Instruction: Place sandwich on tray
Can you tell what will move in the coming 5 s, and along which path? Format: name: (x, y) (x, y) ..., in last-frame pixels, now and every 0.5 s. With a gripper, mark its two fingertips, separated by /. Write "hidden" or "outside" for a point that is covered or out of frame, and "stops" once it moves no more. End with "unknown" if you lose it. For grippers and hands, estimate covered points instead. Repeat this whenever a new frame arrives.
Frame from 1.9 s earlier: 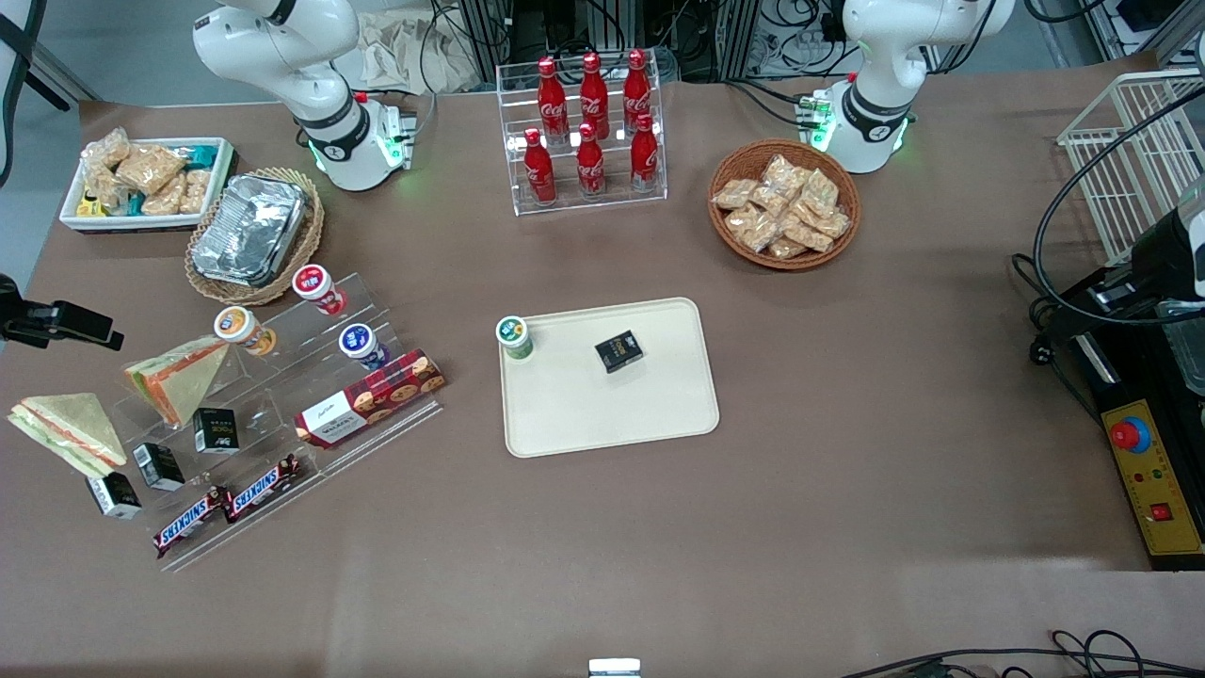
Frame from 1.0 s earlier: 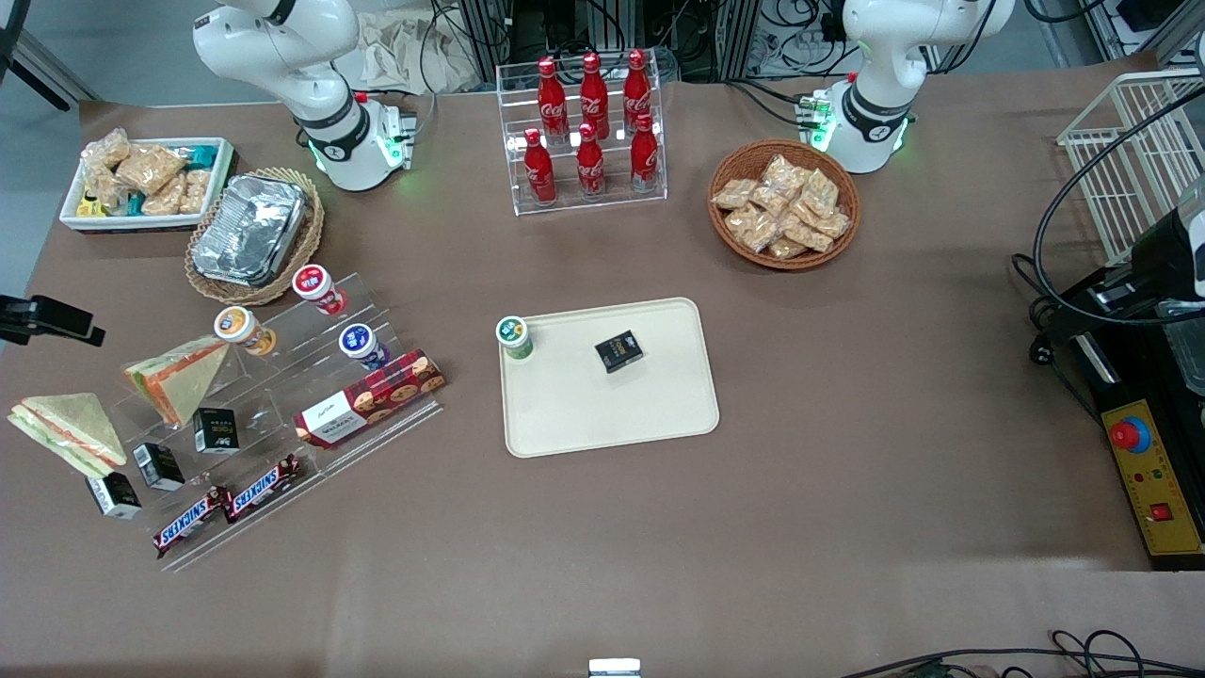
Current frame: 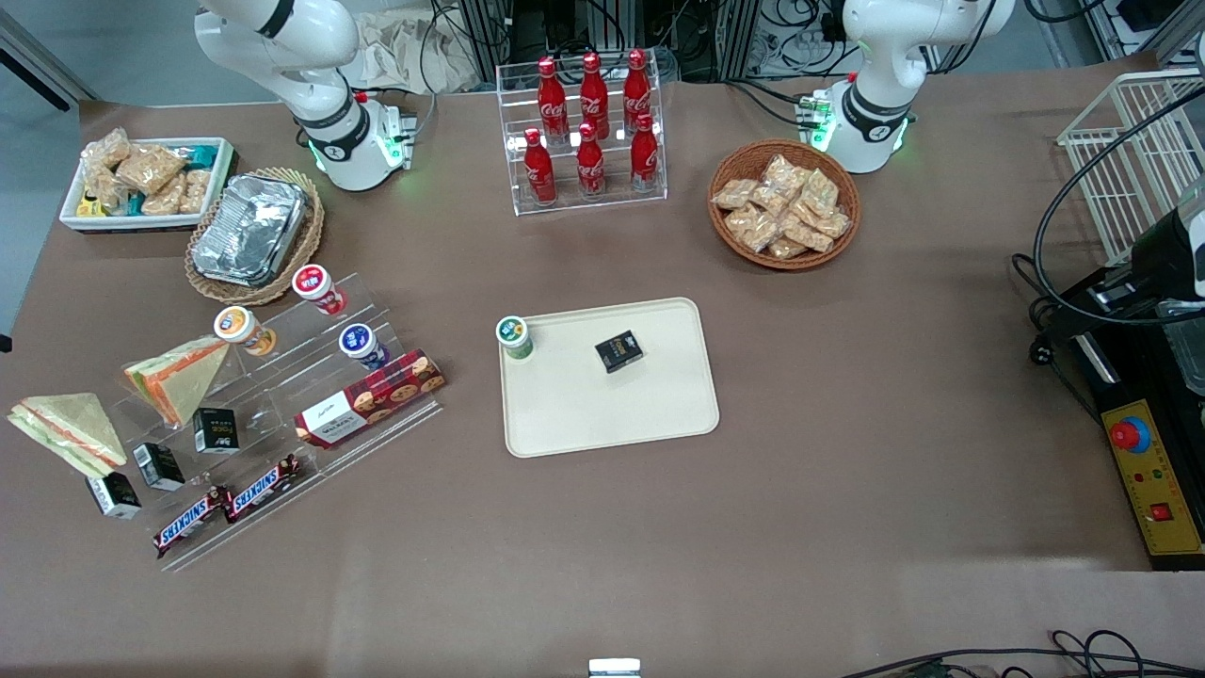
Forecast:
wrapped triangular sandwich: (70, 431) (70, 431) (70, 431) (70, 431) (68, 432) (63, 435) (60, 438) (130, 444) (272, 444) (431, 437) (514, 439)
gripper: outside/(9, 348) outside/(29, 376) (11, 434)/(70, 402) (31, 441)/(86, 407) (53, 441)/(100, 411) (73, 438)/(94, 424) (44, 437)/(64, 423) (116, 446)/(128, 433) (253, 447)/(261, 432) (410, 446)/(413, 432) (514, 458)/(516, 446)

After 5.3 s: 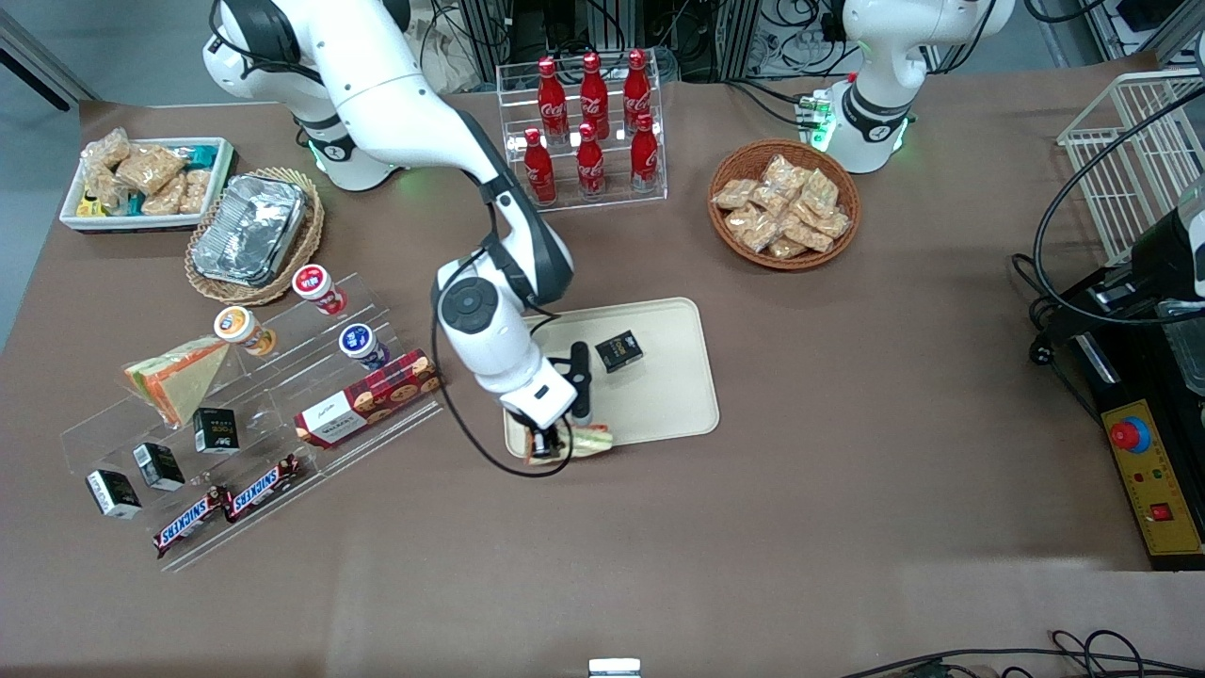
wrapped triangular sandwich: (570, 441) (584, 424) (582, 423) (593, 419) (610, 420) stops
gripper: (559, 448)/(560, 437) (576, 428)/(575, 417) (570, 428)/(570, 417) (584, 426)/(583, 415) (602, 431)/(602, 408) (600, 442)/(601, 396) (595, 433)/(603, 385) (500, 414)/(526, 362) (318, 423)/(365, 376) (234, 402)/(295, 368) (178, 378)/(236, 355)

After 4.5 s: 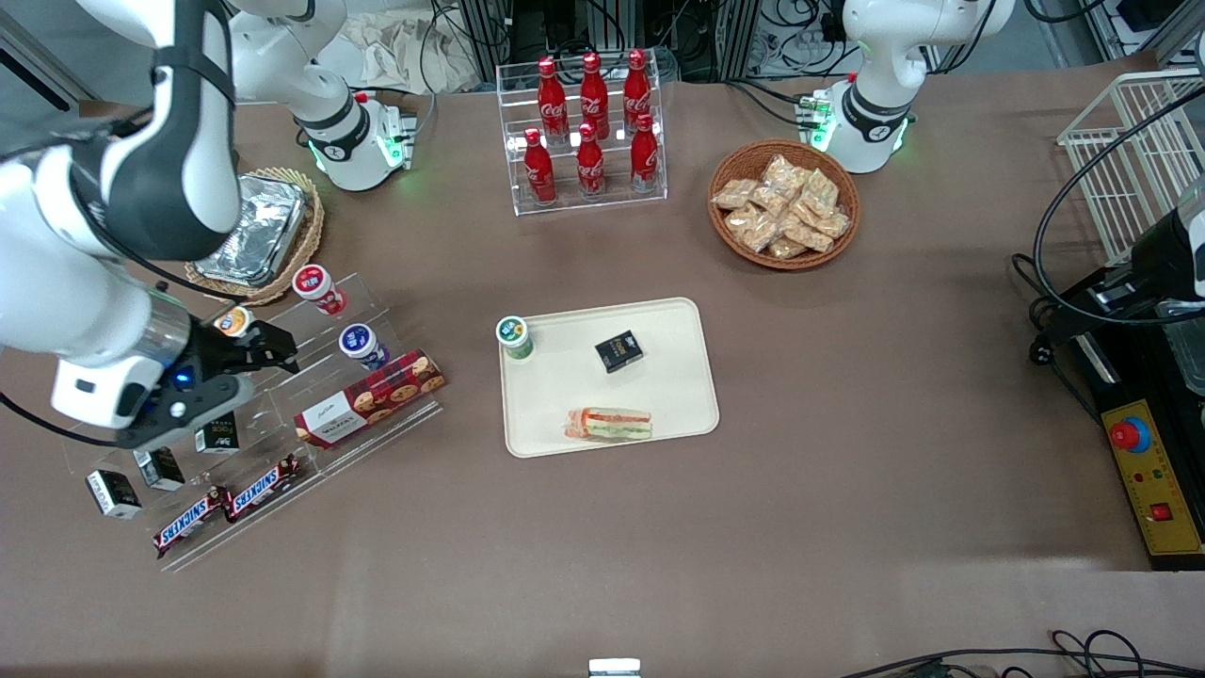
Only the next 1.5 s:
gripper: (230, 400)/(292, 368) (174, 377)/(232, 355) (127, 357)/(188, 335) (125, 334)/(193, 322)

